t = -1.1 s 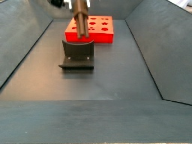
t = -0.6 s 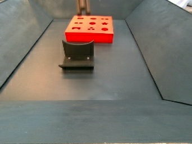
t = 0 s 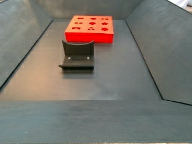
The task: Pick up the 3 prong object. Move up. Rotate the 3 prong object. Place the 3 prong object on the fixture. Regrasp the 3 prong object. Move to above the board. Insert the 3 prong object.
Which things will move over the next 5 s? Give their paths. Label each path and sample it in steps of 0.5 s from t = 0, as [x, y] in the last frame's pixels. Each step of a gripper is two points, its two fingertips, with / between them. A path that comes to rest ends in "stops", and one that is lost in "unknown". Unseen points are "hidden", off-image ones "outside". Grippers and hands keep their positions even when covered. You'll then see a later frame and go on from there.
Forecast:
brown three-prong object: hidden hidden hidden hidden hidden hidden [94, 3] [91, 7] [90, 10] [90, 12] [90, 14]
gripper: outside outside outside outside outside outside outside outside [84, 4]/[90, 5] [84, 7]/[89, 8] [84, 8]/[88, 10]

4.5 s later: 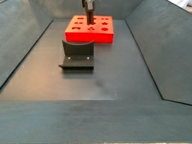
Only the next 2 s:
brown three-prong object: [90, 12] [90, 14] [90, 16] [91, 19] [91, 23]
gripper: [84, 7]/[89, 8] [84, 8]/[88, 10] [85, 10]/[89, 12] [86, 14]/[90, 16] [86, 20]/[90, 22]

